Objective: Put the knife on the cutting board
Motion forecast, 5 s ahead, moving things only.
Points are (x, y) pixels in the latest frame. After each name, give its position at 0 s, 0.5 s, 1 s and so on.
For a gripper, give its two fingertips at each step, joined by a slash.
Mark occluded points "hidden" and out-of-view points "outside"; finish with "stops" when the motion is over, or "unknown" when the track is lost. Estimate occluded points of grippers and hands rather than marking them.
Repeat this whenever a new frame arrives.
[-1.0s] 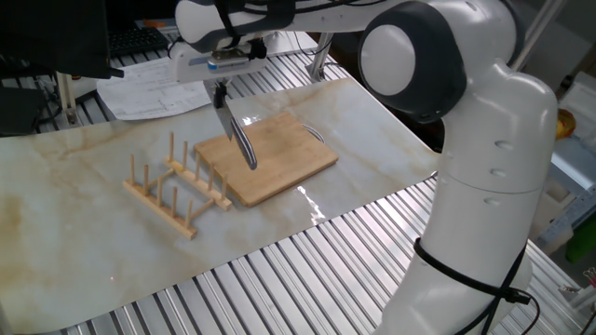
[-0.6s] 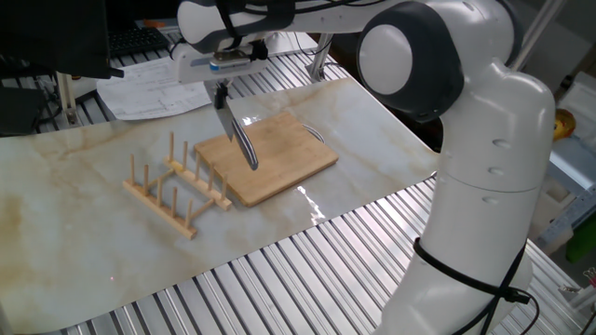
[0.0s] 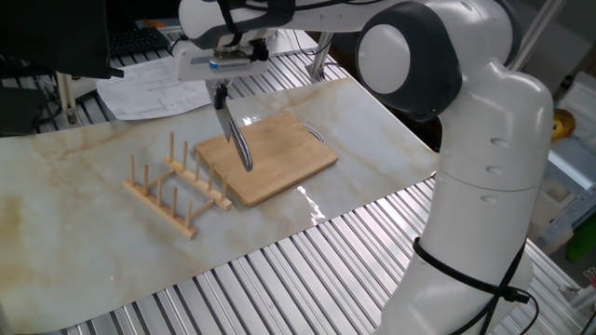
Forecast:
steel cleaver knife: (228, 122) (227, 124) (238, 127) (247, 134) (252, 138) (252, 141) (253, 144) stops
gripper: (220, 108)/(220, 108) (221, 108)/(220, 108) (232, 110)/(232, 110) (242, 117)/(242, 118) (244, 128)/(244, 128) (246, 136)/(246, 136) (246, 139)/(246, 139) (246, 139)/(246, 139) (246, 139)/(246, 139) (254, 137)/(239, 140) (265, 141)/(238, 147)

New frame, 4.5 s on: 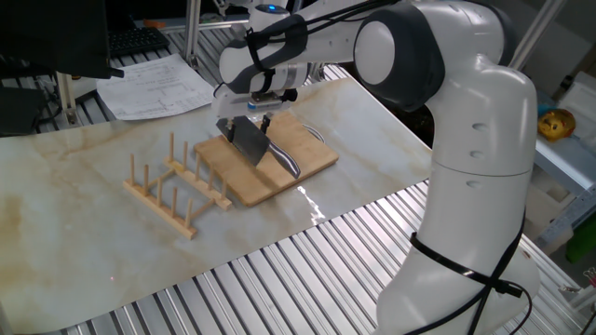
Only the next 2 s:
gripper: (246, 139)/(246, 139) (264, 141)/(237, 147) (266, 142)/(239, 148) (270, 133)/(242, 140) (272, 129)/(244, 136)

